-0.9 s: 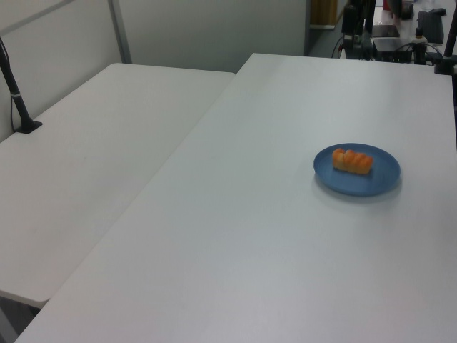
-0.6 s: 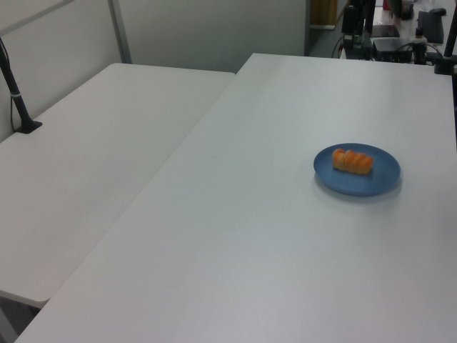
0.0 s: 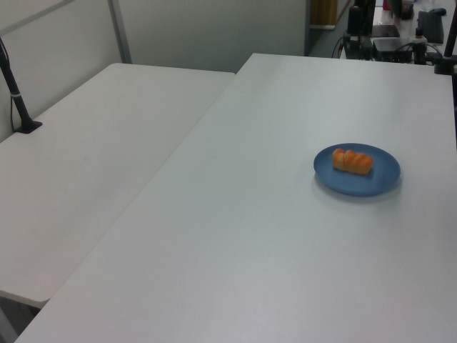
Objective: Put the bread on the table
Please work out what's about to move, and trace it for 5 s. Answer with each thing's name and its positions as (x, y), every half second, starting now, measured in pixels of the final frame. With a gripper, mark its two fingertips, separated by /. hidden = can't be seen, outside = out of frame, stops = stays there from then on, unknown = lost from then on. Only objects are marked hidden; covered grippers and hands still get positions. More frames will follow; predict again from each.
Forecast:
orange bread roll: (353, 161) (353, 161) (353, 161) (353, 161) (353, 161) (352, 162) (352, 161) (353, 139) (358, 88) (347, 62) (318, 60)
gripper: (364, 36)/(355, 50) (371, 55)/(364, 70) (358, 93)/(349, 109) (358, 121)/(346, 137) (358, 142)/(347, 158) (356, 156)/(347, 170) (353, 162)/(349, 168) (355, 141)/(351, 147) (361, 88)/(358, 93) (352, 57)/(350, 62) (323, 57)/(320, 63)

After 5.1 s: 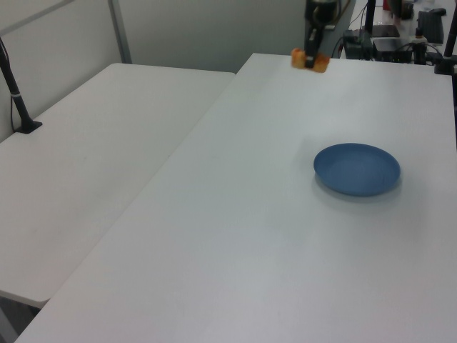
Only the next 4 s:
orange bread roll: (310, 61) (281, 85) (262, 107) (257, 117) (256, 122) stops
gripper: (314, 61)/(312, 66) (278, 86)/(275, 92) (263, 108)/(260, 114) (261, 118)/(257, 124) (264, 114)/(256, 128) (260, 97)/(251, 112) (281, 71)/(272, 85) (320, 59)/(313, 73) (361, 51)/(355, 66)

